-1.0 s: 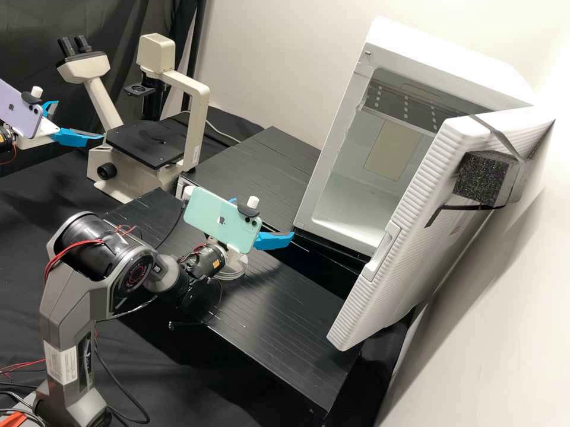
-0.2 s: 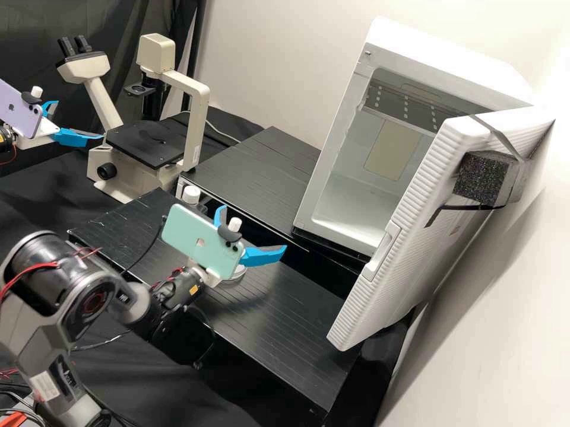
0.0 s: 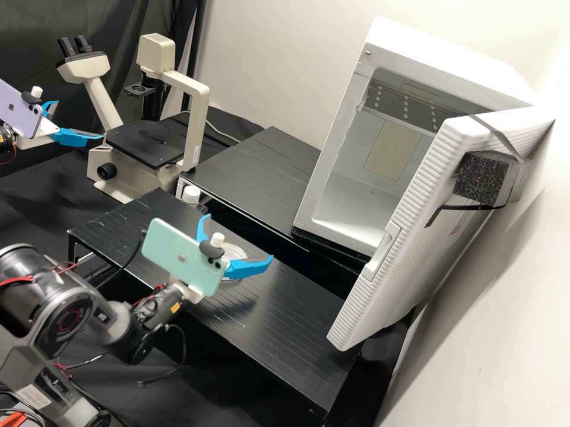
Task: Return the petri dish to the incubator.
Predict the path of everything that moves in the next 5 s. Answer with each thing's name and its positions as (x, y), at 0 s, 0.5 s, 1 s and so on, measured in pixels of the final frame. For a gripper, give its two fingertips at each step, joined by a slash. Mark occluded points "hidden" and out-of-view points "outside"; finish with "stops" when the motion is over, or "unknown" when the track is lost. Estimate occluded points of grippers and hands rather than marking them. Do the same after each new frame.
clear petri dish: (225, 262) (225, 262) (225, 262) (225, 262) (225, 262) (225, 262) (225, 262) (225, 262) (223, 259) (223, 259) (252, 264)
robot's right gripper: (268, 259)/(207, 218) (262, 273)/(199, 236) (247, 279)/(183, 247) (251, 280)/(187, 247) (261, 284)/(196, 251) (253, 279)/(188, 247) (245, 270)/(200, 249) (245, 270)/(200, 249) (244, 270)/(199, 249) (244, 269)/(199, 248) (265, 273)/(221, 245)

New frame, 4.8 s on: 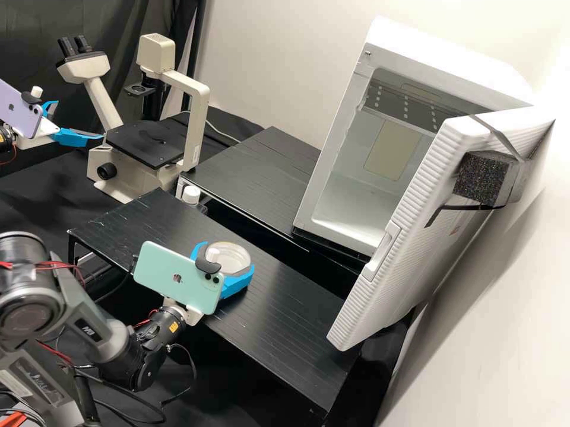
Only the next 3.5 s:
clear petri dish: (228, 261) (289, 269) (341, 238) (370, 225) (376, 227) (370, 222) stops
robot's right gripper: (249, 270)/(204, 248) (305, 285)/(266, 251) (370, 253)/(333, 219) (391, 240)/(355, 210) (398, 240)/(364, 211) (394, 229)/(360, 202) (399, 239)/(349, 200) (391, 240)/(340, 201)

